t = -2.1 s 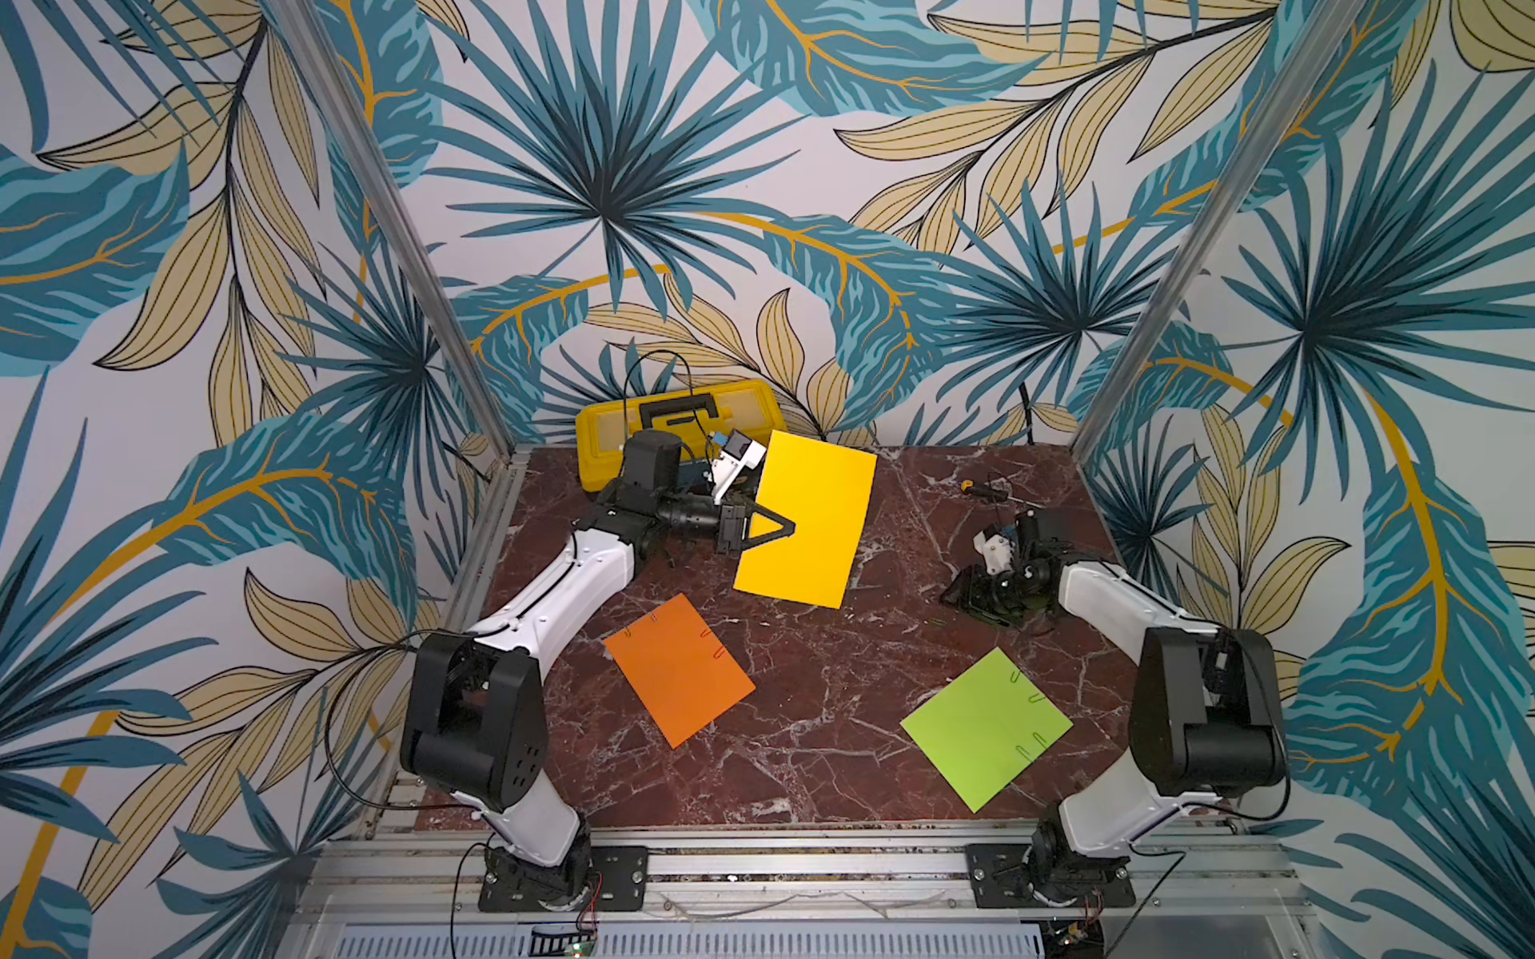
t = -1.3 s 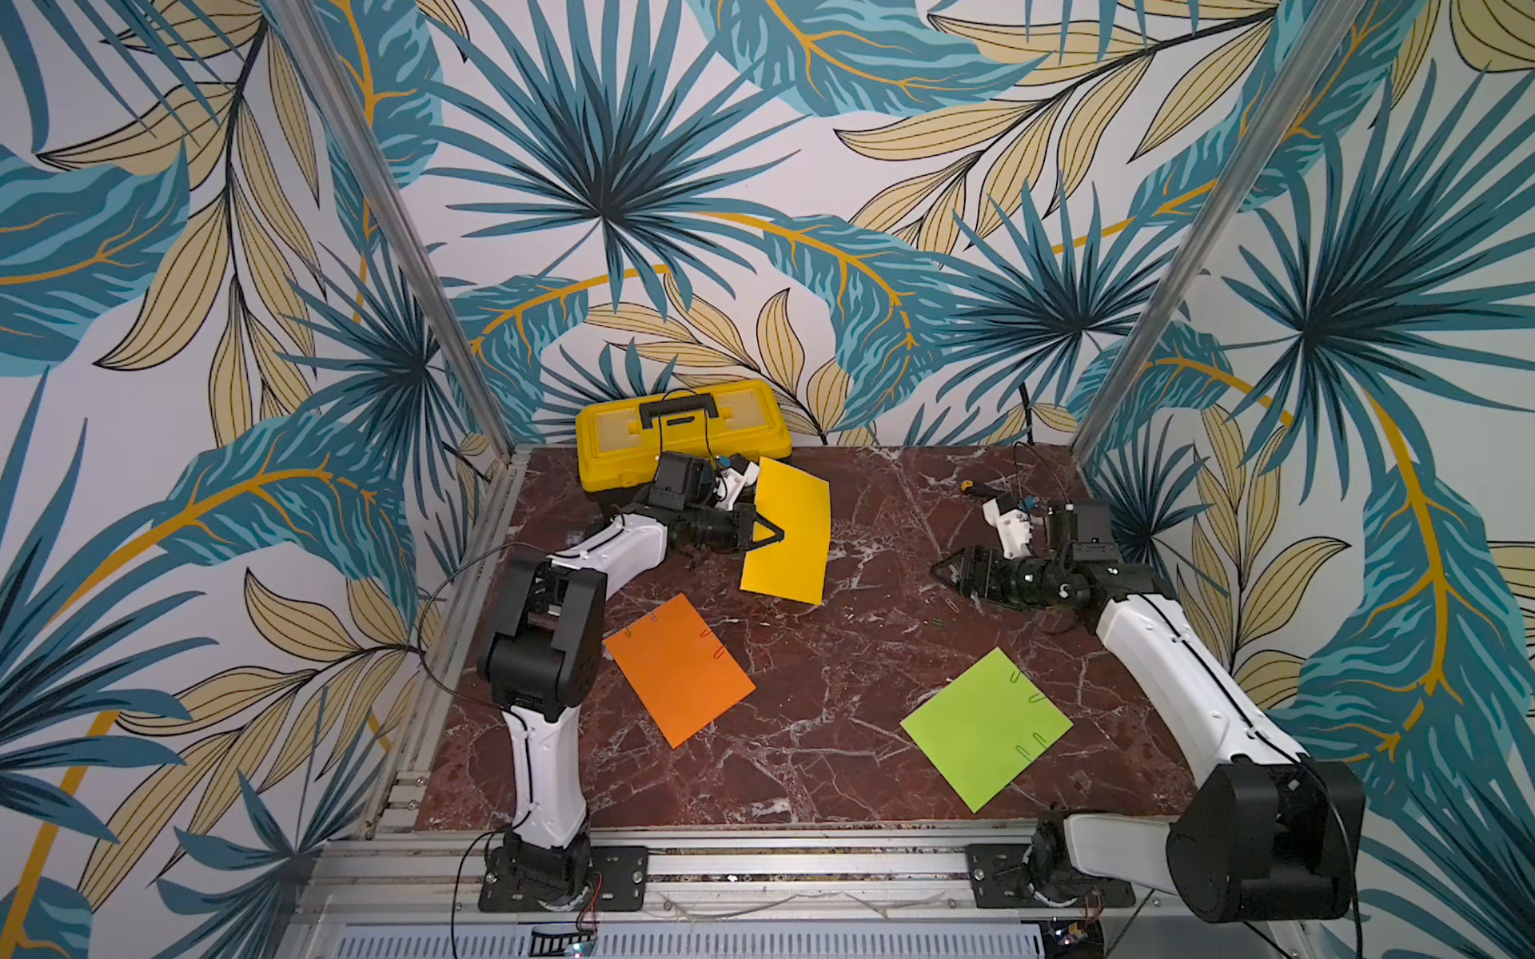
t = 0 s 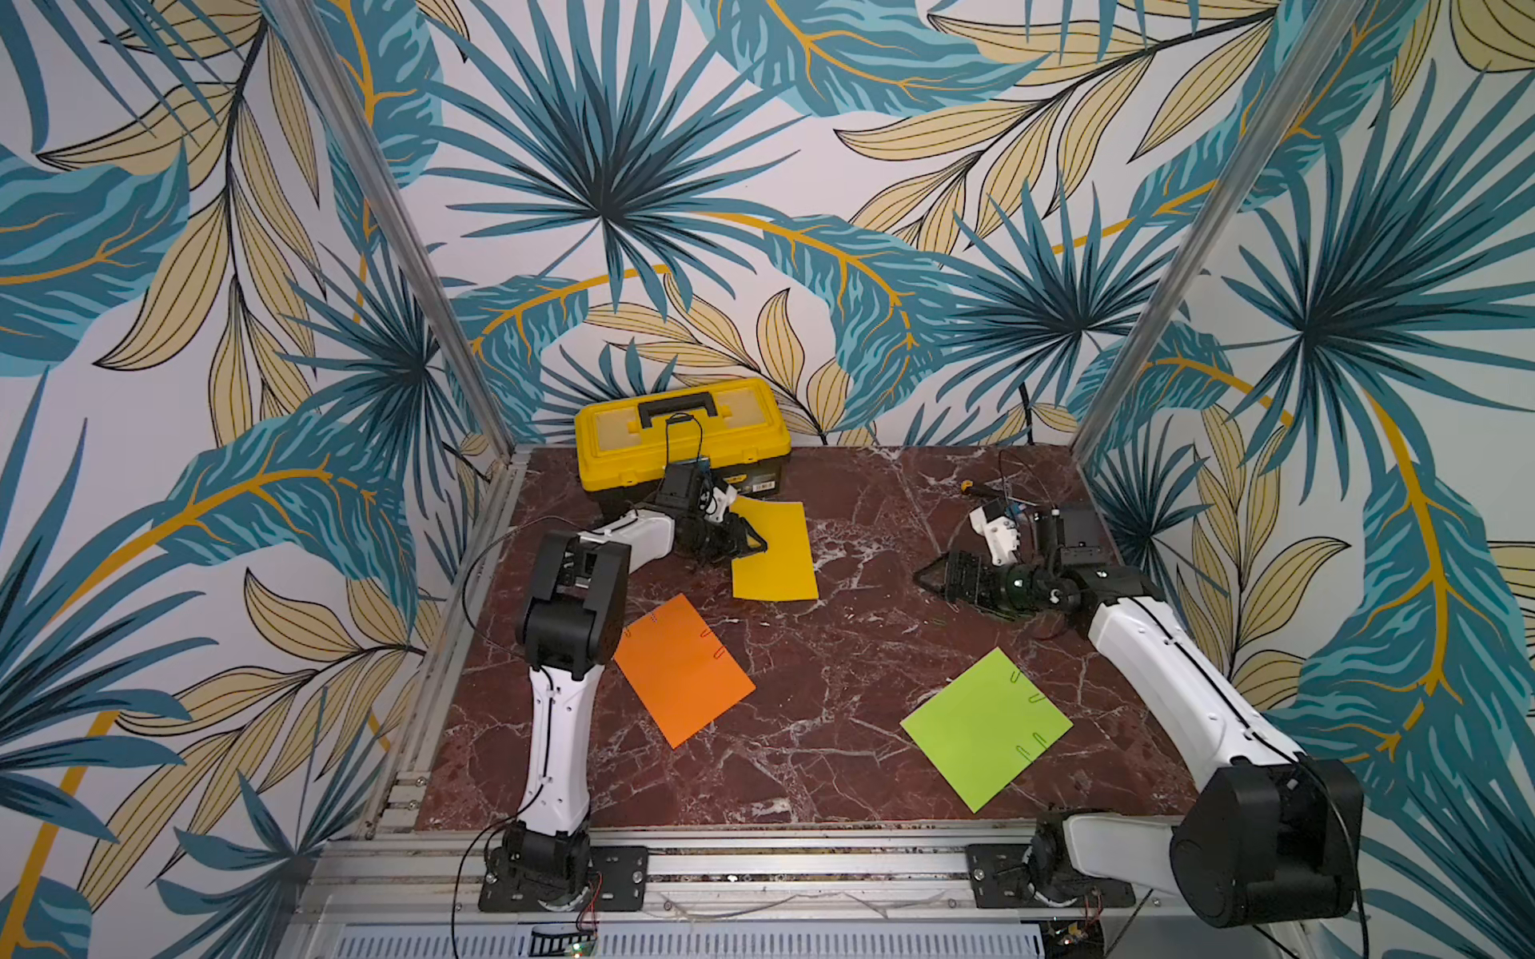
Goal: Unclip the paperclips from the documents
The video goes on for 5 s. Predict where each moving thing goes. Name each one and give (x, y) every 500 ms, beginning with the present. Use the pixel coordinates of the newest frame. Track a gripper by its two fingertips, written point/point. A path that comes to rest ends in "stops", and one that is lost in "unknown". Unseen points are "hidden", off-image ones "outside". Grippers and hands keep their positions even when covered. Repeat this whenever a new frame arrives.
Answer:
lime green paper sheet: (986, 726) (986, 726) (986, 726) (974, 719) (954, 706) (914, 695) (914, 695) (907, 697) (898, 699) (887, 704) (875, 710)
small paperclip: (1012, 676) (1012, 676) (1012, 676) hidden hidden hidden (914, 635) (902, 637) (886, 639) (869, 644) (851, 650)
robot's left gripper: (749, 553)/(764, 546) (720, 563)/(746, 553) (704, 554)/(736, 547) (744, 559)/(777, 557) (748, 562)/(780, 561) (758, 566)/(790, 566) (793, 597)/(823, 599) (805, 607)/(834, 611) (824, 634)/(849, 637) (832, 652)/(858, 654) (820, 653)/(848, 656)
robot's right gripper: (916, 578)/(954, 590) (926, 592)/(973, 607) (958, 646)/(1010, 670) (965, 685)/(1014, 714) (927, 669)/(972, 689) (887, 659)/(933, 667) (934, 652)/(980, 668) (909, 653)/(950, 668) (914, 648)/(950, 664) (912, 650)/(945, 665) (884, 652)/(915, 667)

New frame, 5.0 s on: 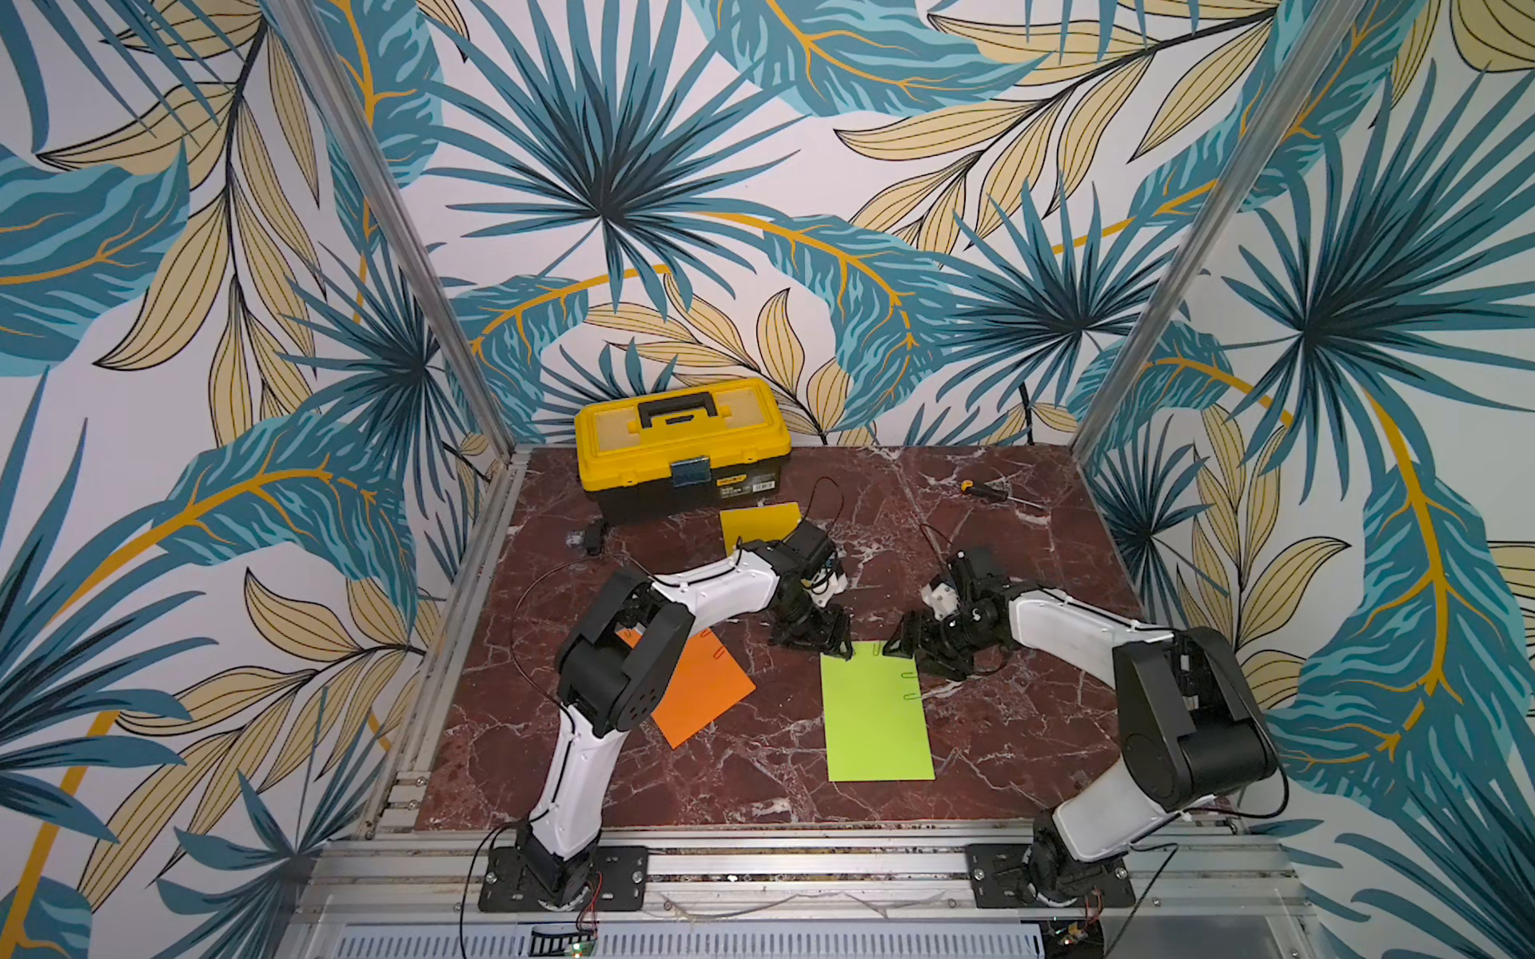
lime green paper sheet: (875, 710) (871, 710) (871, 710) (862, 708) (856, 707) (856, 706) (857, 704) (858, 702) (855, 702) (849, 700) (845, 683)
small paperclip: (851, 650) (847, 650) (847, 650) (842, 648) (839, 647) (839, 647) (839, 644) (837, 643) (837, 643) (842, 639) (847, 616)
robot's left gripper: (821, 653)/(850, 656) (806, 654)/(835, 657) (805, 656)/(834, 658) (802, 653)/(830, 655) (802, 655)/(826, 657) (808, 656)/(823, 656) (808, 656)/(823, 657) (808, 656)/(823, 656) (808, 656)/(823, 657) (805, 654)/(823, 654) (787, 619)/(811, 617)
robot's right gripper: (885, 652)/(916, 668) (885, 653)/(917, 670) (880, 692)/(916, 709) (876, 682)/(913, 700) (874, 652)/(909, 665) (868, 651)/(901, 664) (852, 647)/(884, 659) (849, 648)/(877, 659) (849, 655)/(871, 663) (856, 658)/(871, 662) (861, 636)/(875, 639)

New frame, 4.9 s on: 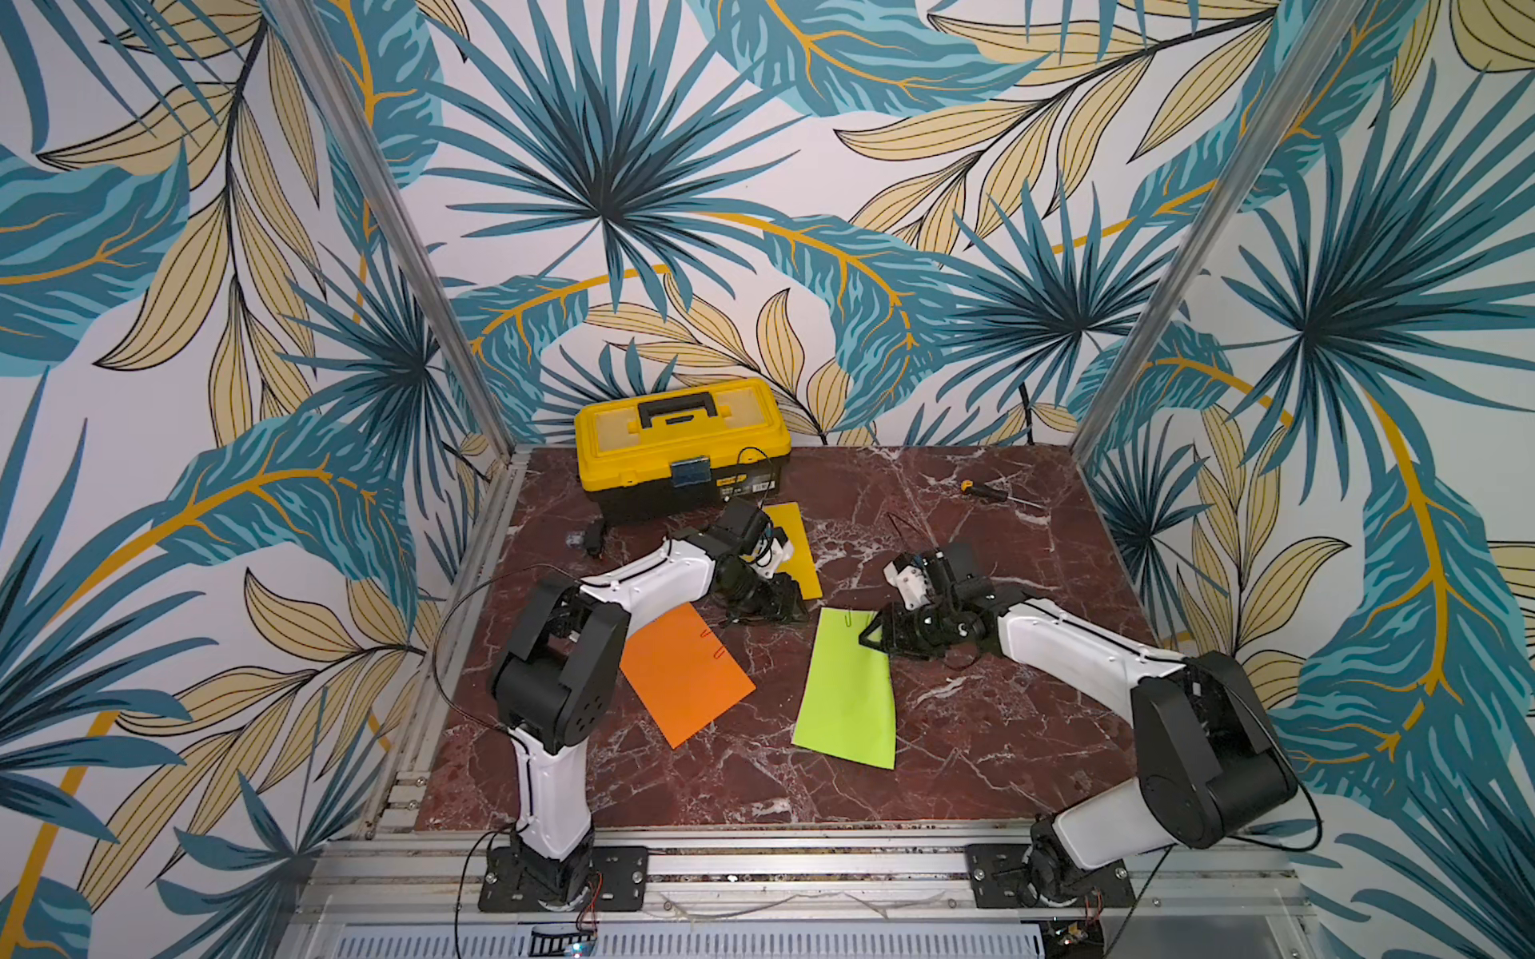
lime green paper sheet: (847, 686) (835, 664) (832, 662) (830, 662) (833, 662) (836, 663) (837, 661) (837, 657) (835, 635) stops
small paperclip: (847, 619) (851, 597) (849, 597) (851, 597) (855, 599) (856, 599) (853, 596) (854, 595) (852, 585) stops
robot's left gripper: (784, 624)/(809, 622) (799, 611)/(819, 608) (817, 613)/(831, 610) (831, 611)/(839, 608) (837, 616)/(844, 613) (840, 614)/(840, 614) (832, 612)/(832, 612) (828, 609)/(829, 609) (826, 596)/(826, 596) stops
robot's right gripper: (860, 640)/(875, 643) (861, 626)/(873, 628) (859, 626)/(870, 627) (858, 628)/(869, 629) (857, 624)/(868, 624) (858, 626)/(869, 626) (861, 627)/(881, 629) (875, 622)/(903, 626) (886, 619)/(912, 623) (883, 605)/(895, 601) (889, 603)/(892, 600)

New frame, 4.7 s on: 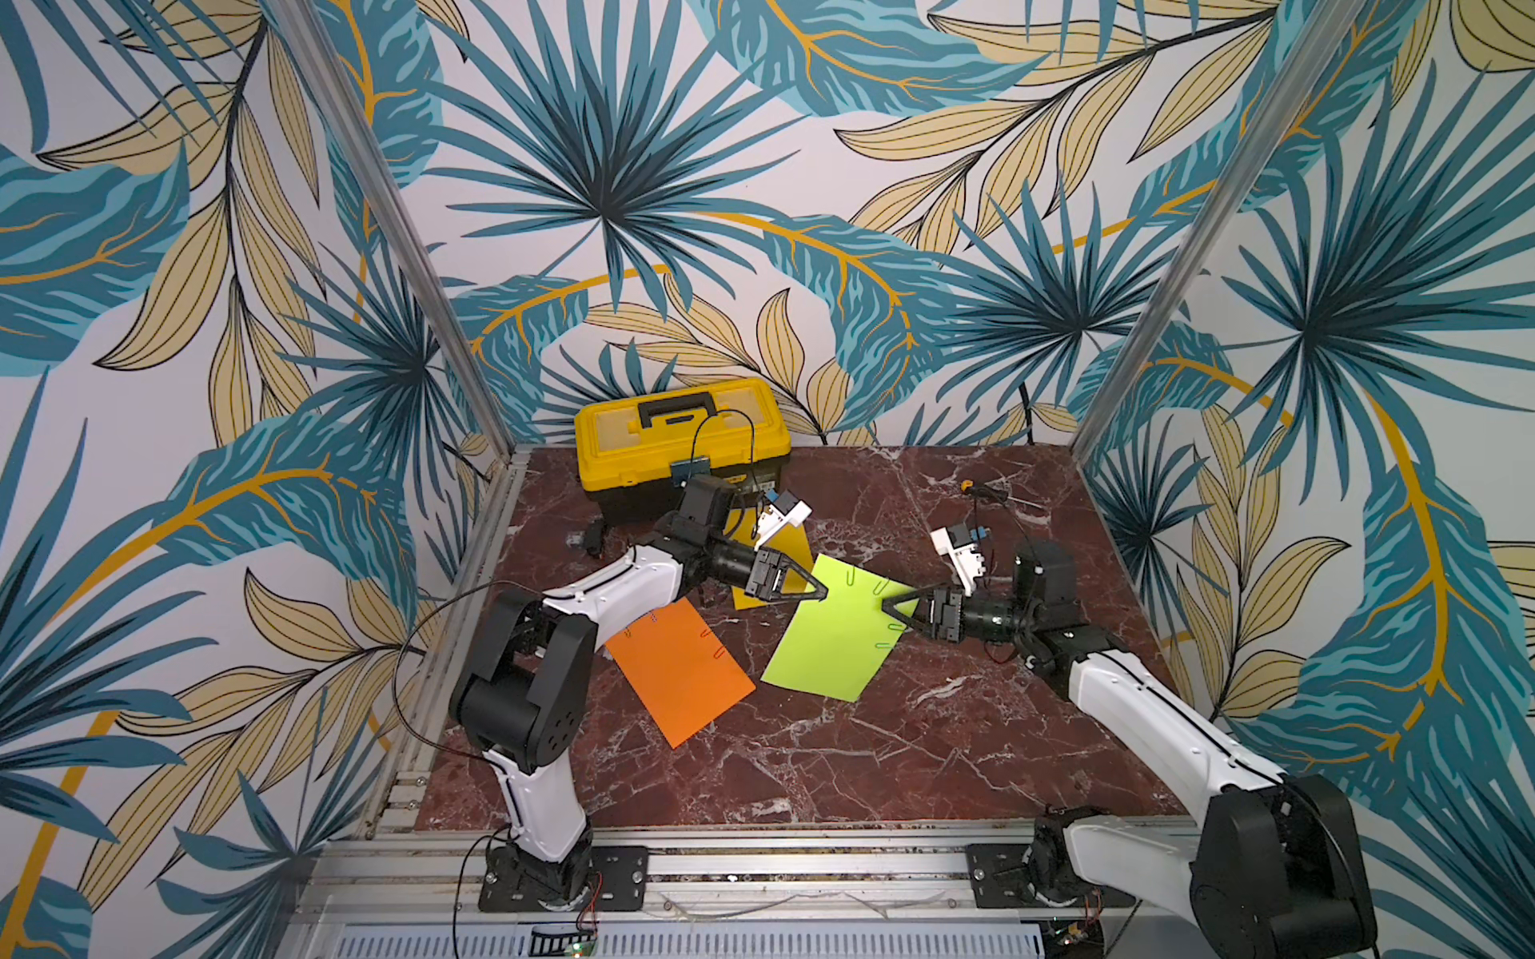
lime green paper sheet: (839, 628) (841, 629) (842, 631) (837, 634) (833, 637) (827, 645) (819, 653) stops
small paperclip: (849, 578) (847, 577) (844, 575) (844, 579) (844, 582) (840, 594) (834, 602) stops
robot's left gripper: (824, 592)/(824, 592) (819, 587)/(819, 587) (828, 594)/(828, 594) (838, 596)/(838, 596) (838, 599)/(838, 599) (831, 614)/(831, 614) (821, 625)/(821, 625) stops
robot's right gripper: (885, 605)/(893, 601) (890, 602)/(891, 602) (890, 605)/(890, 605) (890, 606)/(890, 605) (894, 601)/(908, 596) (894, 581)/(910, 569) (857, 588)/(867, 573) (840, 602)/(848, 588) (828, 598)/(834, 585) (826, 606)/(829, 600) (826, 605)/(828, 601)

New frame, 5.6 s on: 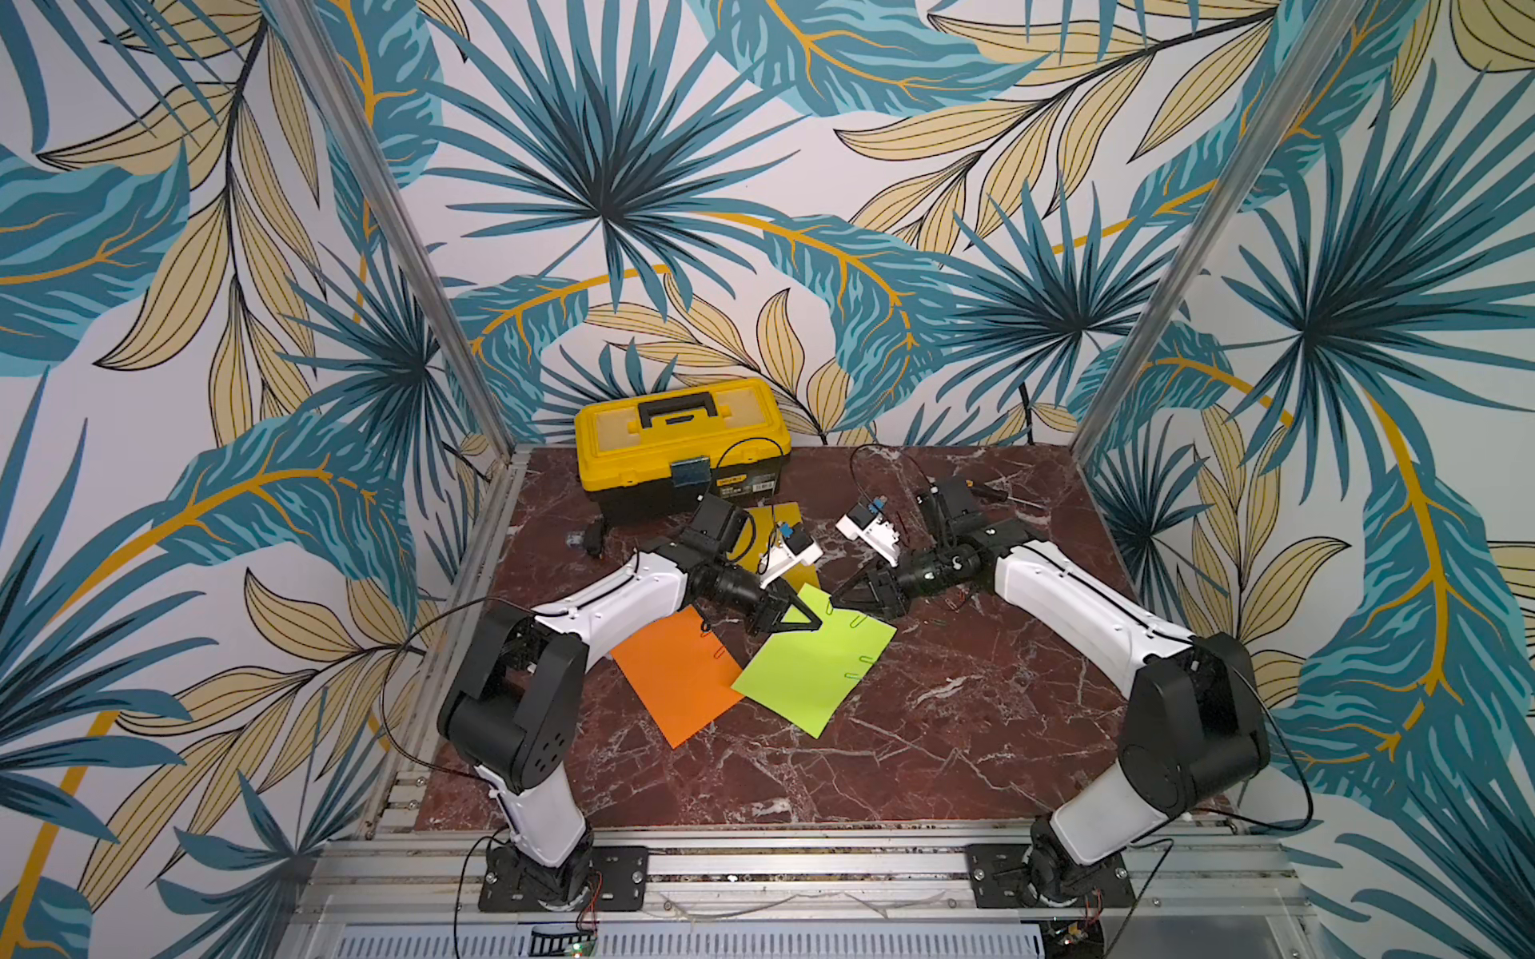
lime green paper sheet: (813, 659) (813, 659) (812, 660) (808, 662) (807, 662) (808, 662) (810, 662) (811, 660) (811, 658) (811, 639) (812, 616)
small paperclip: (830, 609) (830, 609) (831, 606) (835, 596) (851, 579) (893, 572) (928, 592) hidden hidden hidden hidden
robot's left gripper: (820, 625)/(820, 625) (819, 625)/(819, 625) (819, 625)/(819, 625) (819, 626)/(819, 626) (819, 627)/(819, 627) (819, 627)/(819, 627) (820, 626)/(820, 626) (821, 626)/(821, 626) (821, 626)/(821, 627) (815, 611)/(815, 611) (815, 593)/(815, 593)
robot's right gripper: (832, 601)/(834, 600) (834, 598)/(835, 597) (836, 597)/(836, 597) (841, 590)/(841, 590) (850, 578)/(850, 578) (901, 567)/(901, 567) (931, 599)/(931, 599) (938, 605)/(938, 605) (933, 604)/(944, 607) (915, 591)/(931, 593) (883, 594)/(895, 583)

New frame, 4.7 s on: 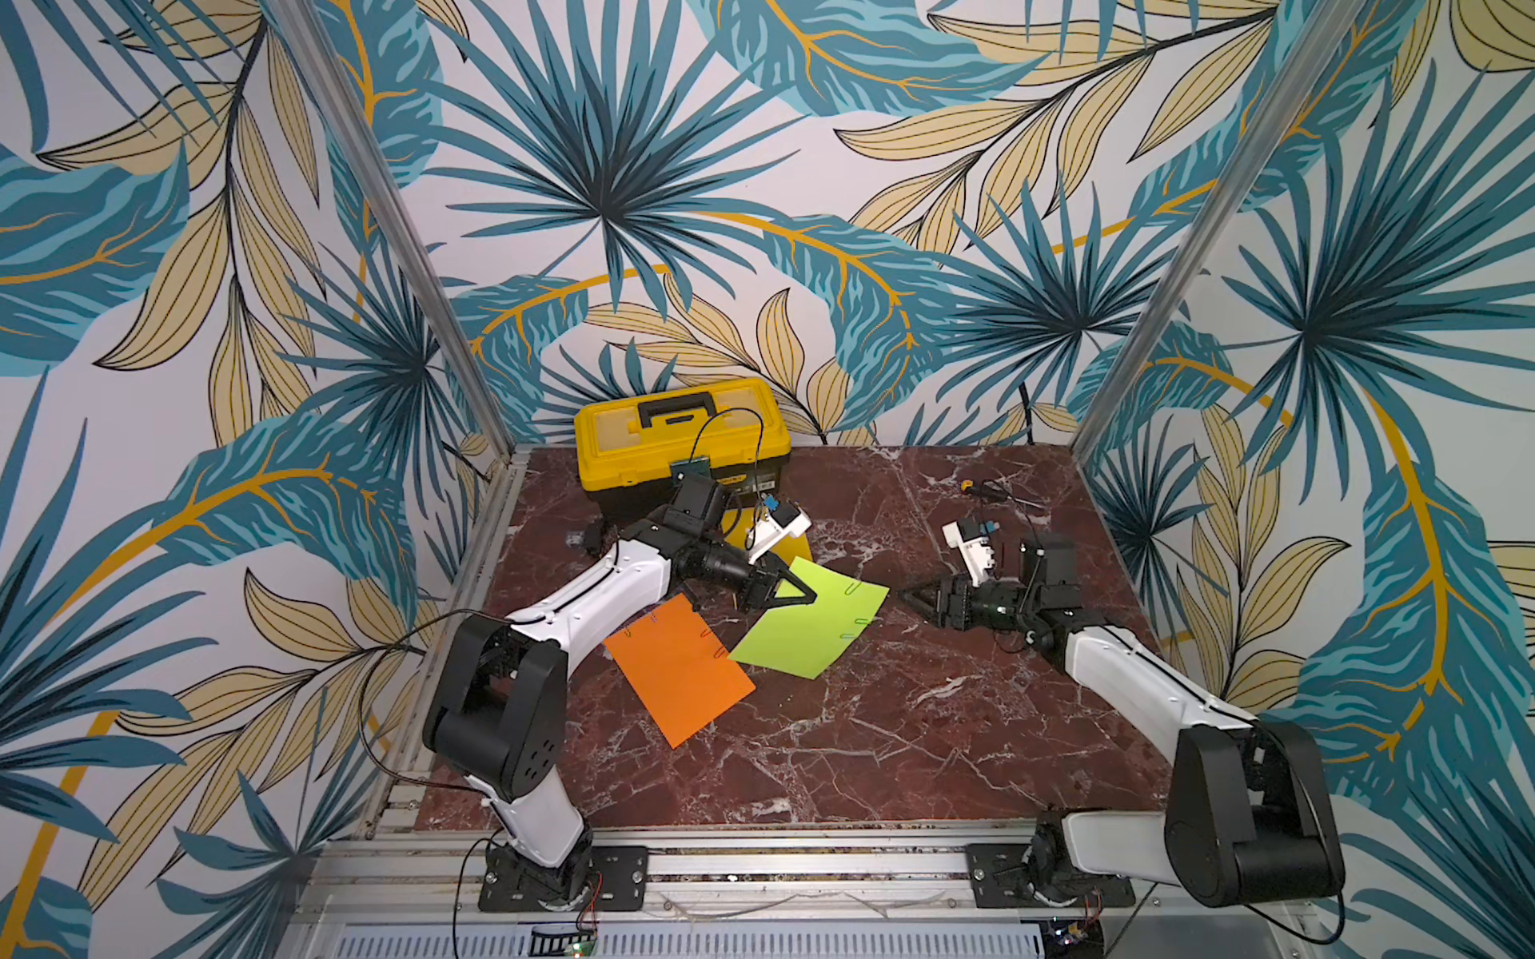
robot's right gripper: (899, 594)/(913, 590) (873, 597)/(882, 585) (868, 591)/(869, 586) (868, 588)/(868, 588) (865, 590)/(865, 590) (866, 593)/(868, 586) (867, 573)/(873, 558) (853, 583)/(857, 572) stops

